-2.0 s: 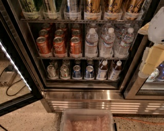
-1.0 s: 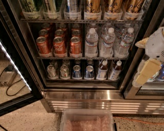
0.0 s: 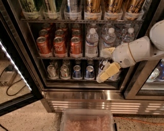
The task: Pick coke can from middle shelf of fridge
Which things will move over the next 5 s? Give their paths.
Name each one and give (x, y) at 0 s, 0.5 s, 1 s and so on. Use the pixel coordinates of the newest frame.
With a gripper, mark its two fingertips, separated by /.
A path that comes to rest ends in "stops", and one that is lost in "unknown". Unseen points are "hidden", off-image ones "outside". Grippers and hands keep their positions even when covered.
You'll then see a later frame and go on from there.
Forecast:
robot gripper with yellow fingers: (102, 51)/(98, 81) (98, 53)/(93, 83) (94, 56)/(89, 84) (78, 56)/(74, 82) (63, 51)/(59, 75) (60, 51)/(55, 76) (58, 50)/(50, 77) (56, 47)/(44, 76) (56, 44)/(42, 73) (55, 44)/(41, 73) (53, 45)/(39, 73)

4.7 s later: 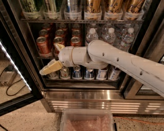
robot gripper with yellow fingers: (55, 44)/(41, 73) (52, 45)/(38, 72) (51, 40)/(36, 67) (50, 35)/(36, 60) (48, 36)/(37, 54) (47, 37)/(37, 50) (47, 37)/(36, 52) (46, 38)/(36, 53) (45, 38)/(36, 49) (44, 38)/(36, 49) (43, 37)/(35, 48)

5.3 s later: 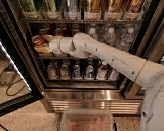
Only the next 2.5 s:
red coke can: (41, 45) (37, 36) (43, 36) (55, 38) (69, 36) (83, 35)
red coke can: (45, 37) (44, 43) (44, 46) stops
robot gripper with yellow fingers: (42, 36)/(34, 48) (36, 25)/(30, 40) (43, 24)/(37, 39) (57, 25)/(49, 40) (72, 21)/(62, 39) (87, 18)/(75, 38)

